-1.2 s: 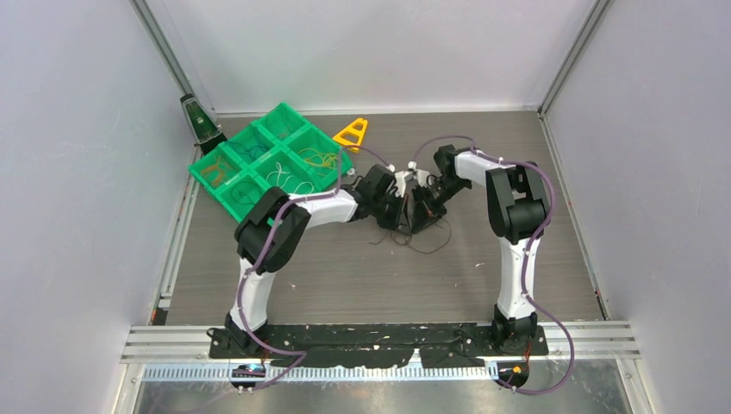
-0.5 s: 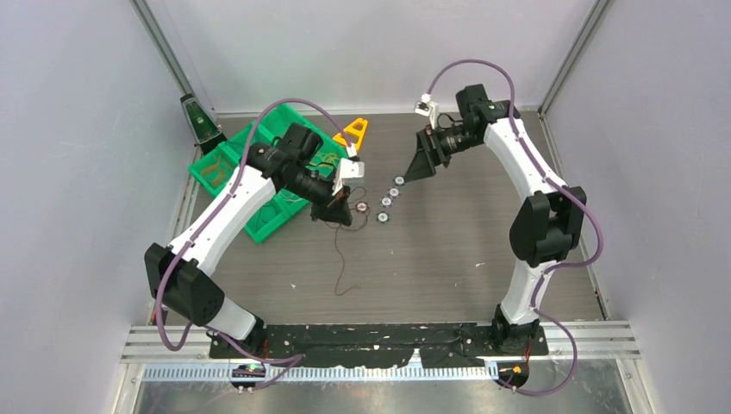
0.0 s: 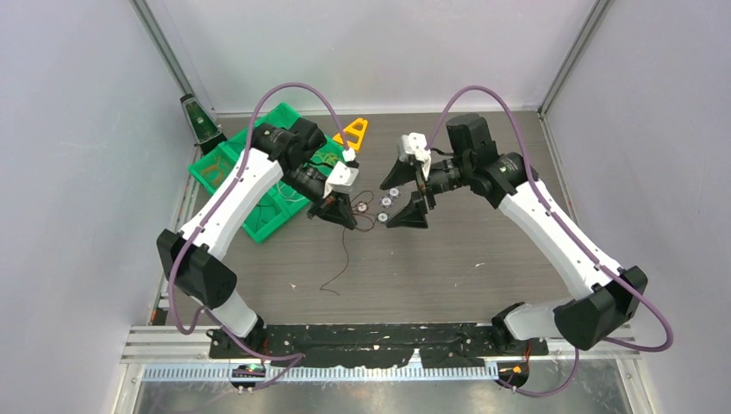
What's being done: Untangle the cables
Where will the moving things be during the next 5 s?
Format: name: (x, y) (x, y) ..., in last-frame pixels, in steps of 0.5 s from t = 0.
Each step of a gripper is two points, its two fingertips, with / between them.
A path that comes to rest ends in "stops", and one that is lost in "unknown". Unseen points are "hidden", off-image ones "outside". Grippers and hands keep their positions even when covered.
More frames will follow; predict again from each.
thin dark cable: (351, 230) (351, 230) (341, 232) (340, 219) (346, 218) (328, 209) (275, 185) (258, 199) (252, 204) stops
robot's left gripper: (356, 226)/(356, 228) (357, 224)/(357, 226) (348, 214)/(348, 215) (338, 192)/(340, 202) (338, 182)/(344, 208) (346, 192)/(347, 193) (274, 164)/(275, 165) (256, 185)/(256, 185) (249, 203)/(250, 204) (245, 193)/(249, 204) (241, 166)/(251, 185)
robot's right gripper: (386, 224)/(380, 188) (363, 220)/(358, 180) (355, 210)/(355, 209) (353, 203)/(353, 201) (352, 198)/(352, 197) (349, 188)/(350, 184) (369, 191)/(378, 164) (378, 176)/(391, 152) (381, 179)/(397, 160) (385, 177)/(402, 159) (387, 178)/(404, 160)

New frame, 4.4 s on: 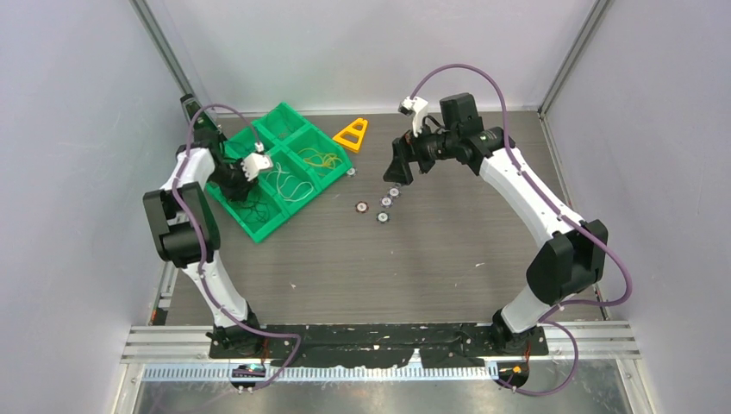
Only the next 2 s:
robot's left gripper: (245, 193)/(247, 199) (242, 171)/(251, 190) (241, 177)/(246, 184) (238, 182)/(251, 201) (234, 128)/(263, 154)
robot's right gripper: (384, 178)/(401, 160) (387, 178)/(404, 160) (387, 179)/(403, 161) (391, 182)/(408, 166) (422, 169)/(444, 154)

